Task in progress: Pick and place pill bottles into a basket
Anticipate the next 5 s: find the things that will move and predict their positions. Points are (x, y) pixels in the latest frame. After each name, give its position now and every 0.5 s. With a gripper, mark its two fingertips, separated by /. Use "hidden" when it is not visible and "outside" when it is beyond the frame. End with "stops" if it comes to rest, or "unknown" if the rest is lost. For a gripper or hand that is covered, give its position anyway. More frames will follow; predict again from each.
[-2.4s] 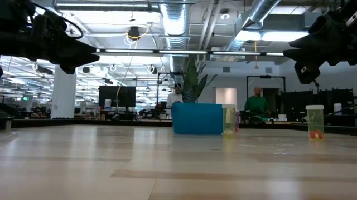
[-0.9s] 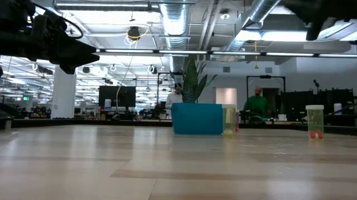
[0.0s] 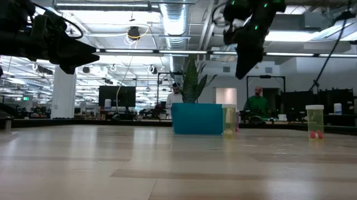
pink pill bottle: (235, 121) (235, 121) (235, 121) (235, 121) (234, 121) (229, 117) (216, 108) (203, 99) hidden hidden hidden
robot's right gripper: (237, 78)/(240, 80) (236, 98)/(235, 98) (238, 112)/(237, 110) (230, 110)/(230, 110) (232, 114)/(233, 113) (233, 108)/(233, 108) (224, 53)/(223, 56) (203, 74)/(201, 77) (191, 99)/(190, 100) (187, 109)/(186, 111) (182, 99)/(181, 103)

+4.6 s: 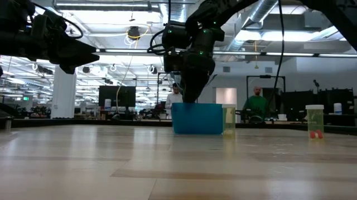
yellow bottle with white pills: (229, 121) (229, 121) (229, 121) (229, 121) (229, 121) (227, 119) (244, 105) (290, 116) (302, 127) stops
robot's right gripper: (187, 109)/(185, 111) (178, 91)/(177, 96) (200, 38)/(197, 50) (228, 43)/(226, 58) (237, 92)/(233, 98) (229, 111)/(227, 114) (214, 96)/(214, 97) (197, 46)/(197, 46) (243, 79)/(243, 79) (281, 94)/(290, 94) (277, 112)/(299, 110)

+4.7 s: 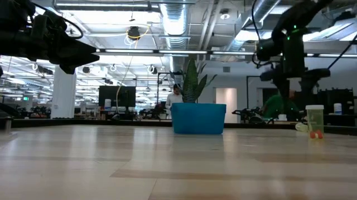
yellow bottle with white pills: (303, 127) (303, 127) (303, 127) (303, 127) (303, 127) (282, 107) (254, 82) (230, 27) hidden hidden (150, 1)
robot's left gripper: (99, 59)/(96, 52) (99, 59)/(96, 52) (99, 59)/(96, 52) (99, 59)/(96, 52) (99, 59)/(96, 52) (99, 59)/(96, 52) (99, 59)/(96, 52) (99, 59)/(96, 52) (99, 39)/(98, 27) (99, 31)/(97, 17) (113, 20)/(111, 6)
robot's right gripper: (287, 103)/(304, 102) (282, 116)/(303, 112) (289, 127)/(310, 121) (296, 129)/(317, 123) (302, 133)/(315, 130) (296, 127)/(303, 126) (253, 92)/(258, 93) (221, 26)/(224, 30) outside outside outside/(151, 4)

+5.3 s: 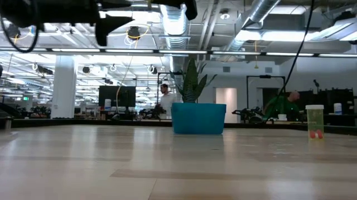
yellow bottle with white pills: (151, 0) (150, 1) (150, 2) (151, 2) (159, 21) (171, 43) (187, 63) (203, 84) (209, 94) (208, 98) (208, 101)
robot's left gripper: (132, 18)/(131, 5) outside outside outside (149, 1)/outside (174, 44)/(174, 40) (206, 66)/(207, 63) (211, 84)/(212, 82) (209, 88)/(211, 86) (210, 88)/(212, 85) (208, 93)/(211, 91)
robot's right gripper: outside/(149, 0) outside/(150, 5) outside/(150, 4) outside/(149, 4) (182, 45)/(193, 52) (218, 34)/(230, 38) (223, 35)/(233, 39) stops

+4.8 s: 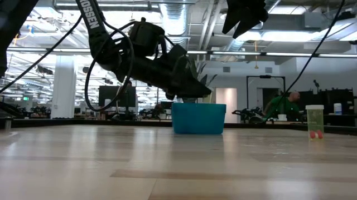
robot's left gripper: (208, 93)/(211, 91) (208, 93)/(211, 91) (208, 94)/(211, 91) (209, 75)/(212, 71) (181, 16)/(182, 8) (135, 5)/outside (110, 33)/(106, 21) (101, 45)/(96, 34) (98, 67)/(95, 58) stops
robot's right gripper: (225, 33)/(234, 38) (225, 34)/(235, 38) (226, 34)/(235, 38) (228, 37)/(237, 40) (282, 56)/(285, 61) (324, 70)/(320, 78) (319, 83)/(318, 90) (318, 101)/(315, 104) (317, 117)/(313, 116) (303, 106)/(302, 107) (298, 105)/(297, 105)

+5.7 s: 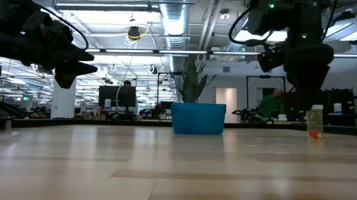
yellow bottle with red pills: (315, 122) (315, 122) (301, 114) (283, 106) (247, 104) (211, 101) hidden hidden hidden hidden hidden
robot's right gripper: (307, 110)/(304, 110) (321, 115)/(317, 114) (311, 114)/(310, 114) (278, 88)/(278, 90) (210, 67)/(212, 69) (195, 89)/(197, 91) (198, 99)/(200, 100) (191, 103)/(194, 105) (199, 62)/(201, 69) (302, 31)/(298, 48) outside

